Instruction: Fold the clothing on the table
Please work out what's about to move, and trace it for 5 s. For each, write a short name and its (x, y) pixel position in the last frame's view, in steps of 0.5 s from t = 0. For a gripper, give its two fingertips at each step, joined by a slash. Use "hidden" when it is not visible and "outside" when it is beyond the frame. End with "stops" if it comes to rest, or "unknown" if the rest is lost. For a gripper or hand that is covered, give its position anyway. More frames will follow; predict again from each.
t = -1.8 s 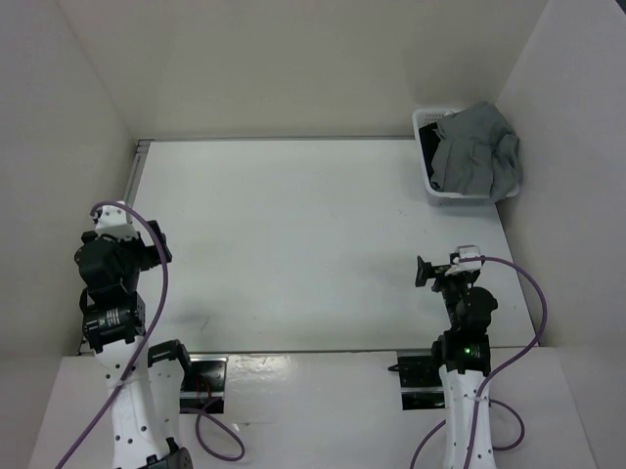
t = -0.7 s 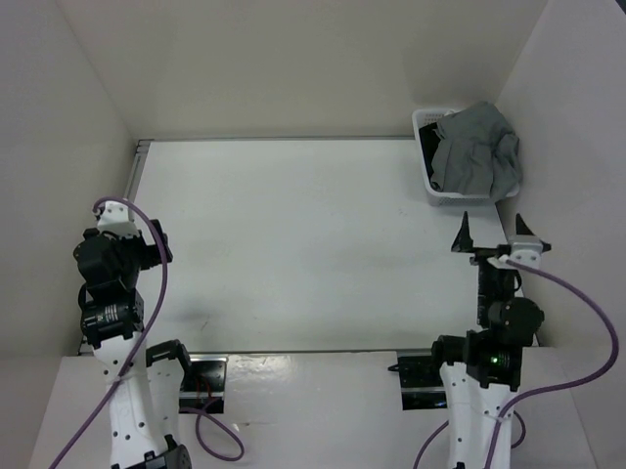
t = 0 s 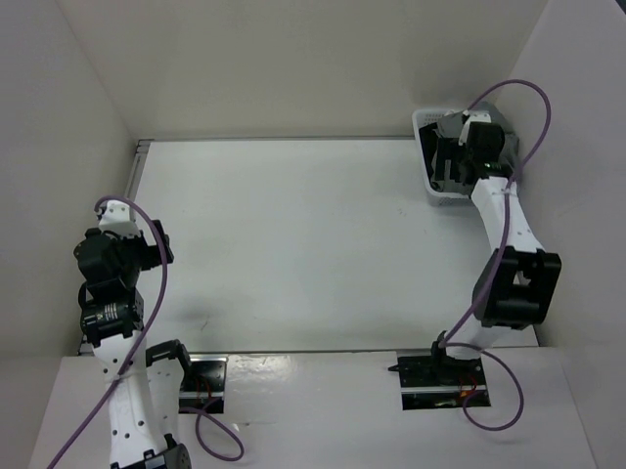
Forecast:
grey pleated skirt: (476, 152) (475, 140) (474, 128) (473, 115) (396, 204) (368, 254) (364, 277) (364, 277) (364, 277) (364, 277) (337, 261)
robot's left gripper: (129, 240)/(166, 235) (130, 240)/(168, 235) (130, 240)/(168, 235) (130, 240)/(168, 235) (130, 239)/(167, 235) (133, 238)/(171, 236) (182, 225)/(213, 236) (250, 235)/(268, 250) (268, 243)/(279, 254) (278, 254)/(278, 254) (258, 230)/(258, 230)
robot's right gripper: (444, 171)/(478, 172) (450, 174)/(482, 176) (462, 183)/(462, 183) (482, 121)/(482, 121) (408, 120)/(408, 120) (415, 163)/(453, 156) (372, 211)/(403, 193) (395, 212)/(429, 197) (403, 214)/(439, 198) (406, 213)/(443, 199) (389, 224)/(421, 206)

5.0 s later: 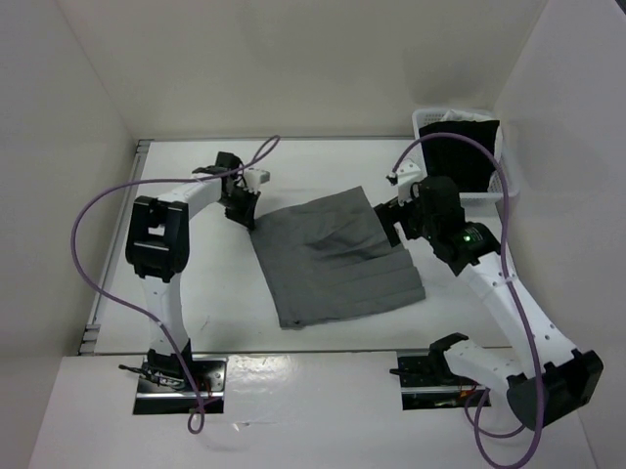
grey pleated skirt: (333, 259) (304, 242) (282, 231) (282, 231) (283, 231) (283, 231) (285, 223) (287, 218) (288, 221) (279, 258) (283, 279)
robot's left gripper: (254, 228)/(254, 228) (225, 222)/(225, 222) (197, 230)/(197, 230) (199, 234)/(199, 234) (200, 235)/(200, 235) (200, 236)/(200, 236) (200, 240)/(200, 240) (204, 231)/(204, 231) (203, 216)/(203, 216) (196, 208)/(196, 208) (187, 228)/(188, 228)
robot's right gripper: (387, 225)/(418, 207) (335, 277)/(351, 247) (294, 304)/(300, 270) (268, 313)/(272, 278) (266, 320)/(268, 286) (268, 322)/(269, 290) (275, 294)/(276, 287) (281, 263)/(281, 263) (311, 240)/(311, 240) (327, 223)/(327, 223) (341, 236)/(341, 235)

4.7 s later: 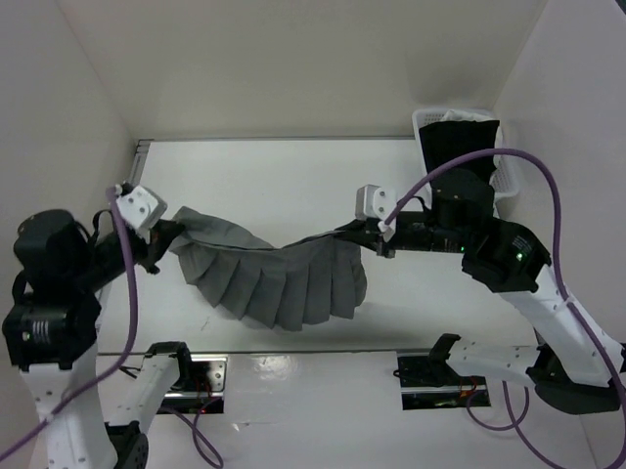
grey pleated skirt: (275, 275) (289, 283) (302, 285) (313, 269) (325, 251) stops
robot's left gripper: (185, 222)/(185, 222) (194, 215)/(195, 215) (201, 185)/(201, 185) (229, 218)/(234, 221) (256, 235)/(269, 255) (289, 242)/(298, 263) (305, 237)/(314, 256) (308, 240)/(316, 257) (314, 250)/(314, 250) (304, 224)/(313, 240) (315, 242)/(323, 260)
robot's right gripper: (334, 232)/(334, 231) (334, 239)/(335, 238) (324, 214)/(325, 214) (361, 186)/(361, 186) (351, 185)/(351, 184) (353, 186)/(353, 186) (360, 184)/(360, 184) stops

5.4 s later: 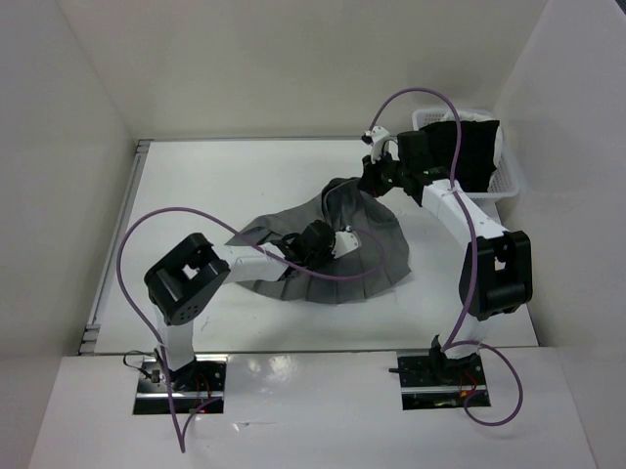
grey pleated skirt: (326, 248) (320, 238) (318, 231) (310, 222) (299, 217) (302, 222) stops
robot's left gripper: (316, 250)/(319, 255) (315, 239)/(315, 239) (303, 213)/(303, 213) (283, 179)/(283, 179) (265, 145)/(265, 145) (217, 118)/(232, 126) (267, 198)/(281, 214) (277, 193)/(292, 211) (277, 193)/(291, 210) (281, 185)/(293, 201) (285, 192)/(287, 194)

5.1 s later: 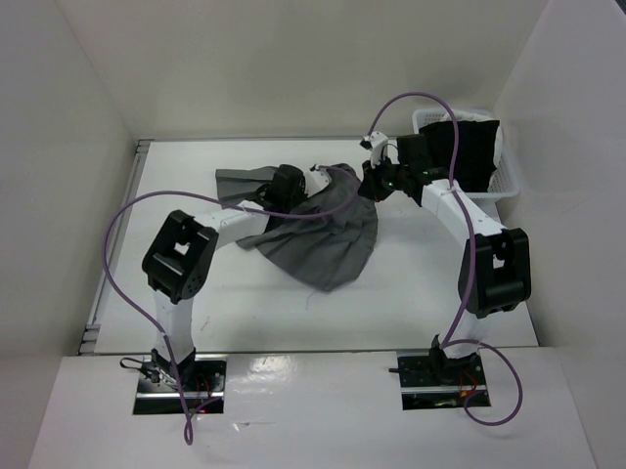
grey pleated skirt: (303, 221) (303, 220) (303, 220) (297, 224) (286, 240) (283, 263) (282, 275) (281, 267) (281, 263) (281, 263) (283, 258)
robot's left gripper: (286, 191)/(286, 191) (282, 189)/(282, 189) (277, 182)/(277, 182) (267, 170)/(267, 170) (256, 192)/(256, 192) (227, 203)/(227, 203) (255, 205)/(255, 205) (256, 165)/(261, 169) (229, 159)/(255, 174) (255, 205)/(275, 225) (270, 196)/(291, 212)
robot's right gripper: (359, 191)/(359, 191) (359, 191)/(359, 191) (359, 191)/(359, 191) (352, 193)/(352, 192) (311, 224)/(311, 223) (322, 238)/(322, 237) (334, 224)/(335, 222) (359, 215)/(374, 206) (365, 199)/(383, 190) (361, 214)/(388, 200) (372, 211)/(401, 198)

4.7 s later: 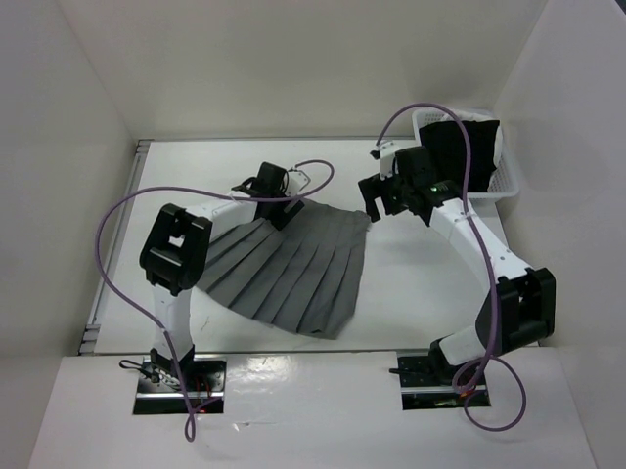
grey pleated skirt: (282, 263) (284, 254) (259, 241) (258, 240) (258, 240) (258, 240) (258, 240) (258, 240) (259, 241) (275, 264) (285, 274)
robot's left gripper: (263, 201)/(283, 221) (263, 196)/(286, 209) (222, 197)/(249, 202) (203, 173)/(234, 176) (178, 217)/(207, 213) (183, 209)/(210, 204) (167, 215)/(196, 212) (136, 204)/(171, 201) (144, 220)/(178, 216) stops
robot's right gripper: (368, 211)/(397, 197) (372, 210)/(401, 197) (370, 210)/(398, 196) (367, 212)/(395, 198) (366, 214)/(394, 200) (335, 211)/(361, 198) (309, 225)/(332, 211) (267, 234)/(287, 214) (273, 246)/(291, 225) (300, 270)/(315, 246) (313, 282)/(328, 258)

